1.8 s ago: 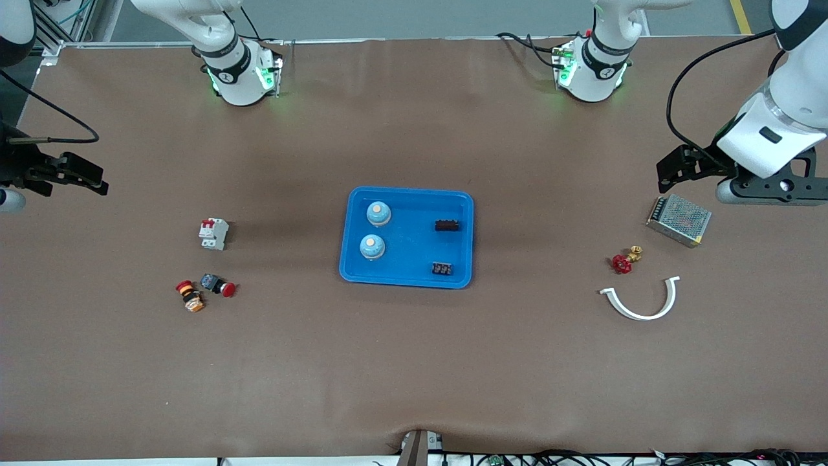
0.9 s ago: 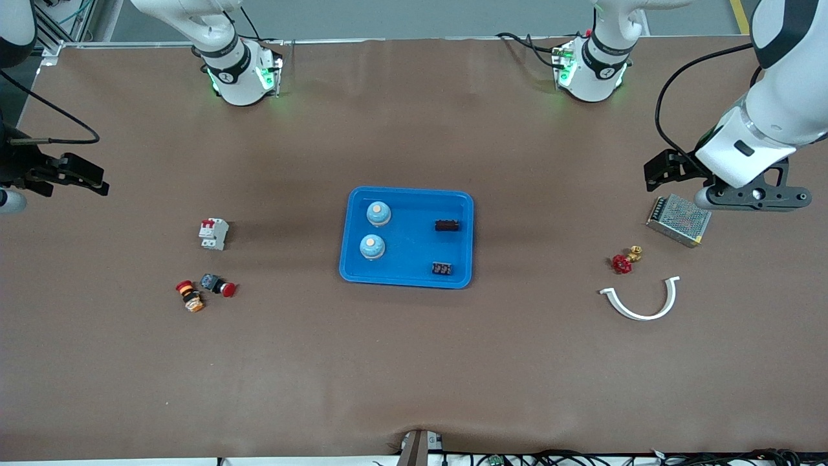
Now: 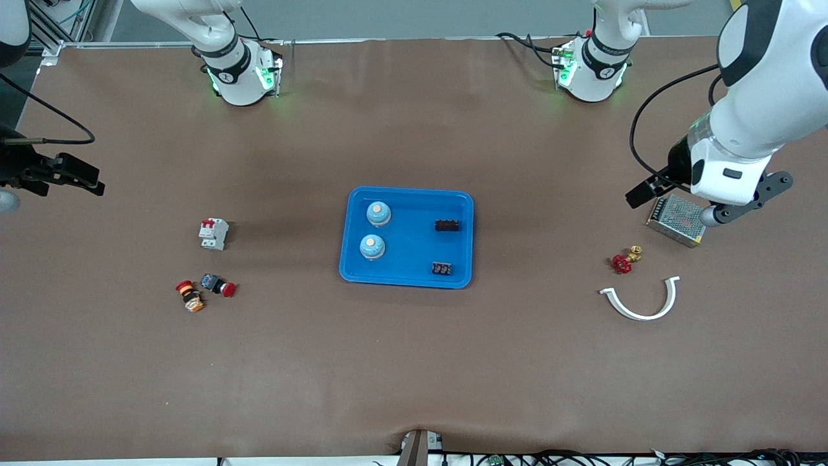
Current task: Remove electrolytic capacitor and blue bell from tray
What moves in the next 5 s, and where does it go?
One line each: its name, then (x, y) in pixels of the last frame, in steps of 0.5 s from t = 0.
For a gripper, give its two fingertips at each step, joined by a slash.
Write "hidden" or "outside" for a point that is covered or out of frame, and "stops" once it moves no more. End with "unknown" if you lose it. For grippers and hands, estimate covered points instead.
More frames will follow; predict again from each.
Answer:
robot's left gripper: (633, 203)/(673, 181) (587, 214)/(613, 182) (536, 231)/(550, 195) (507, 254)/(510, 216) (489, 268)/(489, 232) (474, 276)/(473, 241) (459, 271)/(459, 237) (452, 275)/(452, 241) (448, 279)/(448, 246) stops
robot's right gripper: (50, 191)/(101, 191) (53, 189)/(104, 188) (60, 190)/(111, 188) (101, 205)/(150, 200) (216, 226)/(261, 226) (261, 241)/(303, 242) (309, 247)/(348, 248) (337, 254)/(374, 253) (348, 252)/(383, 251) stops

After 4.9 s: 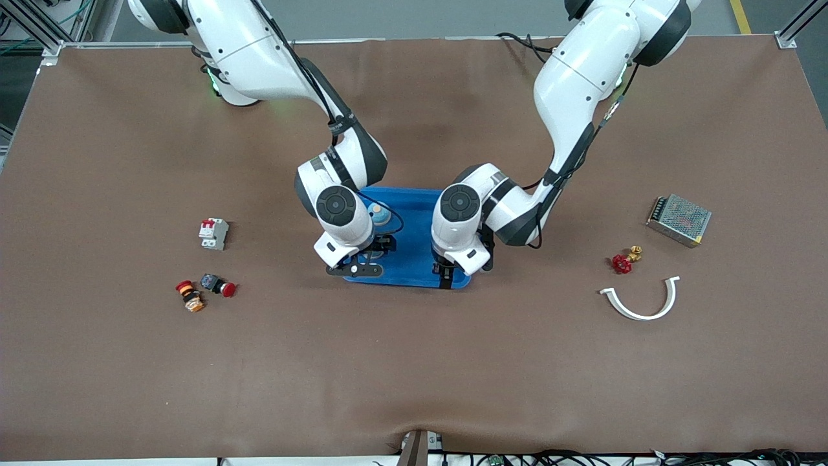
blue bell: (371, 246) (371, 246) (371, 246) (372, 247) (372, 248) (364, 247) (296, 243) (211, 243) (153, 244) (136, 243) (147, 243)
robot's left gripper: (444, 281)/(445, 249) (441, 282)/(443, 250) (440, 283)/(442, 252) (436, 279)/(439, 248) (437, 281)/(439, 250) (438, 283)/(441, 252) (438, 279)/(440, 258) (438, 274)/(439, 263) (440, 262)/(442, 250) (457, 250)/(464, 239) (497, 233)/(509, 226)
robot's right gripper: (352, 250)/(385, 250) (355, 248)/(388, 248) (355, 248)/(387, 248) (355, 248)/(388, 248) (361, 249)/(385, 249) (358, 248)/(383, 248) (276, 238)/(305, 232) (196, 244)/(224, 233) (138, 252)/(163, 237) (120, 250)/(143, 234) (134, 252)/(157, 237)

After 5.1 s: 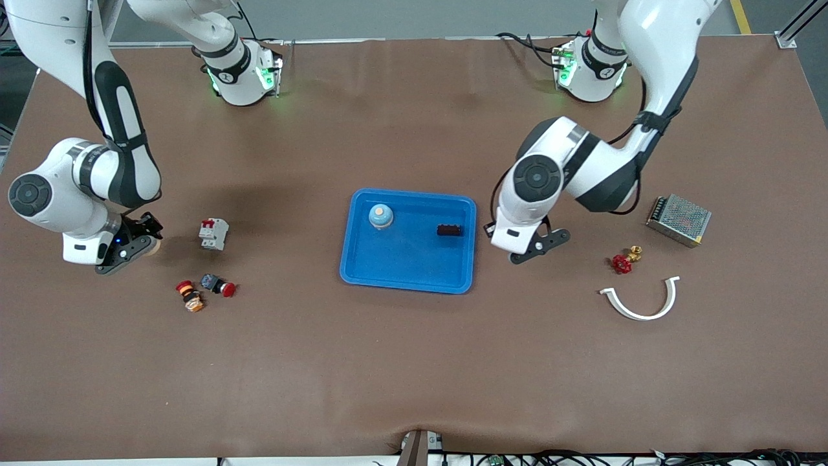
blue bell: (149, 243) (162, 246) (167, 249) stops
robot's left gripper: (504, 231)/(516, 225) (533, 230)/(547, 228) (548, 227)/(561, 228) (547, 225)/(560, 228) (556, 232)/(568, 235) (557, 233)/(569, 236) (555, 233)/(568, 236) (558, 234)/(570, 237) (559, 236)/(572, 238) (550, 235)/(583, 238) (550, 238)/(584, 237)
robot's right gripper: (136, 252)/(158, 237) (150, 252)/(171, 239) (155, 255)/(175, 242) (157, 255)/(177, 242) (160, 257)/(181, 243) (152, 267)/(181, 247) (124, 276)/(155, 253) (143, 263)/(183, 248) (147, 262)/(188, 248) (150, 261)/(192, 247) (144, 235)/(189, 225)

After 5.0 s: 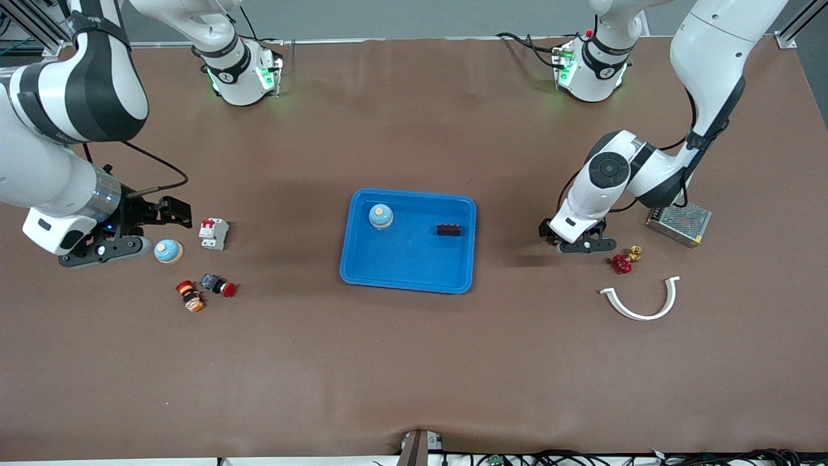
robot's left gripper: (550, 238)/(584, 236) (537, 240)/(571, 232) (509, 236)/(531, 214) (491, 236)/(500, 207) (478, 240)/(479, 209) (464, 250)/(464, 219) (456, 252)/(456, 222) (452, 255)/(453, 225) (447, 251)/(446, 221) (448, 247)/(448, 237) (449, 248)/(450, 238)
robot's right gripper: (144, 235)/(189, 224) (198, 220)/(242, 216) (291, 215)/(331, 215) (322, 218)/(358, 218) (345, 216)/(380, 215) (356, 214)/(390, 212) (359, 216)/(392, 214) (363, 218)/(395, 216) (364, 218)/(396, 215) (366, 218)/(398, 215) (372, 219)/(394, 217)

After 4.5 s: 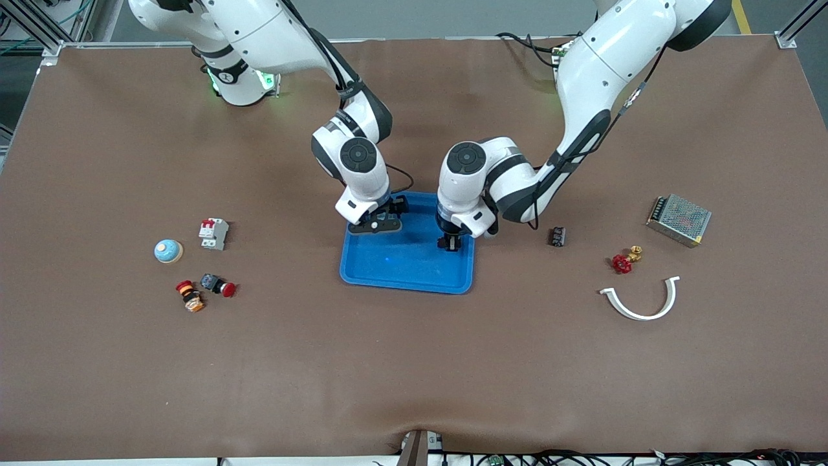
blue bell: (380, 216) (376, 218) (371, 219) (329, 227) (273, 237) (260, 241) (257, 244) stops
robot's left gripper: (448, 247)/(448, 237) (450, 248)/(450, 238) (453, 250)/(454, 240) (463, 249)/(467, 240) (483, 249)/(490, 241) (505, 243)/(515, 238) (529, 243)/(540, 241) (556, 253)/(567, 252) (561, 261)/(572, 261) (553, 266)/(564, 267) (544, 269)/(555, 270)
robot's right gripper: (366, 218)/(398, 215) (372, 219)/(394, 217) (369, 219)/(391, 217) (313, 226)/(338, 221) (251, 240)/(274, 230) (249, 239)/(271, 229) (239, 244)/(261, 234) (241, 251)/(261, 241) (241, 254)/(262, 244) (223, 249)/(256, 236) (145, 219)/(187, 209)

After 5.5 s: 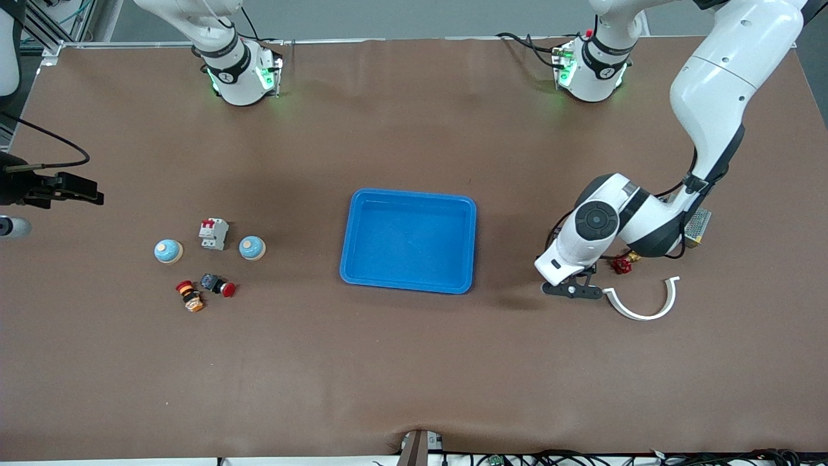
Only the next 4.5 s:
robot's left gripper: (554, 274)/(565, 275) (555, 275)/(566, 276) (547, 274)/(569, 276) (540, 274)/(575, 274) (526, 275)/(561, 271) (515, 282)/(540, 276) (513, 288)/(513, 288) (498, 299)/(498, 299) (479, 305)/(480, 305) (467, 309)/(467, 309)
robot's right gripper: (53, 203)/(102, 200) (49, 208)/(99, 204) (42, 211)/(96, 206) (36, 211)/(89, 207) (36, 209)/(90, 204) (33, 196)/(86, 193) (34, 198)/(86, 195) (35, 202)/(87, 199) (34, 209)/(86, 206) (29, 213)/(82, 211)

